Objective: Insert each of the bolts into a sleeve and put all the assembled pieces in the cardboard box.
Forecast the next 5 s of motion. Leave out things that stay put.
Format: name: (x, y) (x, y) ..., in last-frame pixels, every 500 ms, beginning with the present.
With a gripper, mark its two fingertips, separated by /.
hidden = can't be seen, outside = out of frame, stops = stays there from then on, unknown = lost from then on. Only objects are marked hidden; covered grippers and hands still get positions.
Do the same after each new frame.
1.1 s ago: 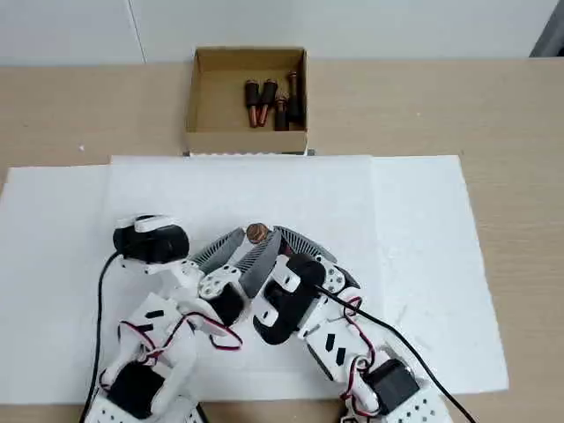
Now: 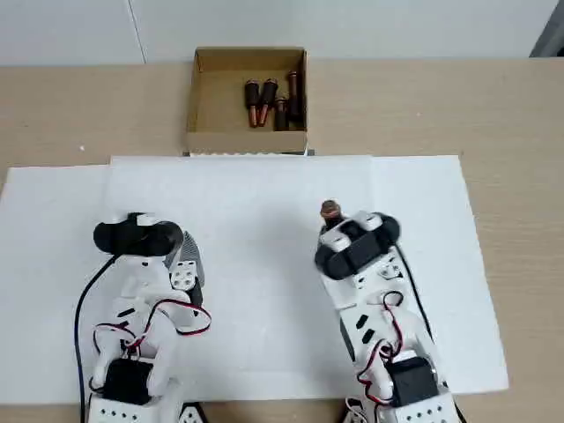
copper bolt with dark sleeve: (336, 226) hidden hidden hidden hidden hidden hidden hidden hidden (226, 136) (226, 136)
right gripper: (323, 226)/(343, 218) (325, 192)/(345, 186) (306, 129)/(324, 123) (276, 103)/(293, 96) (250, 106)/(266, 96) (243, 110)/(263, 97) (237, 114)/(259, 98) (265, 124)/(287, 108) (315, 137)/(337, 124) (345, 160)/(365, 149) (345, 197)/(360, 189)

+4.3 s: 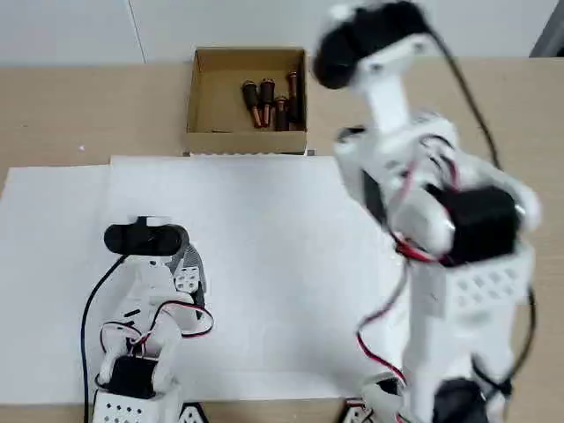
right gripper: (345, 145)/(367, 133) (345, 182)/(362, 173) (344, 219)/(358, 212) (344, 256)/(353, 252) stops

